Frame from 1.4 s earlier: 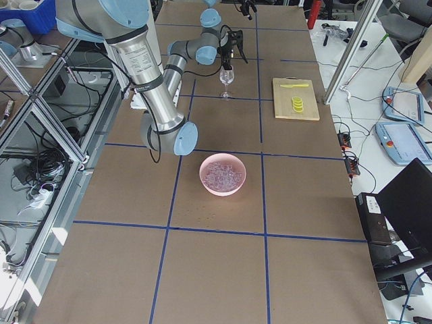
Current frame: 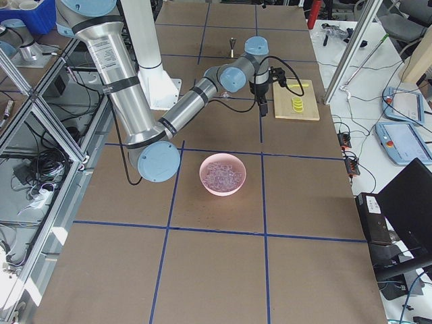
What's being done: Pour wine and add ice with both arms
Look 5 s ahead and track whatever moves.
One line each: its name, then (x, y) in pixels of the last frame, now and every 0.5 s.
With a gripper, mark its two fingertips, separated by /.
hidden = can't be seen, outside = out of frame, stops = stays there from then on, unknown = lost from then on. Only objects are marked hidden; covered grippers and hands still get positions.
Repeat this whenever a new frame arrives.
robot's left gripper: (268, 1)/(264, 9) (268, 0)/(265, 8) (262, 3)/(260, 10) outside/(255, 5) outside/(252, 0) outside/(245, 2) stops
robot's right gripper: (258, 102)/(263, 116) (266, 132)/(274, 147) (264, 158)/(273, 175) (261, 174)/(269, 193) (258, 181)/(264, 201) (256, 194)/(259, 216) (254, 204)/(255, 227) stops

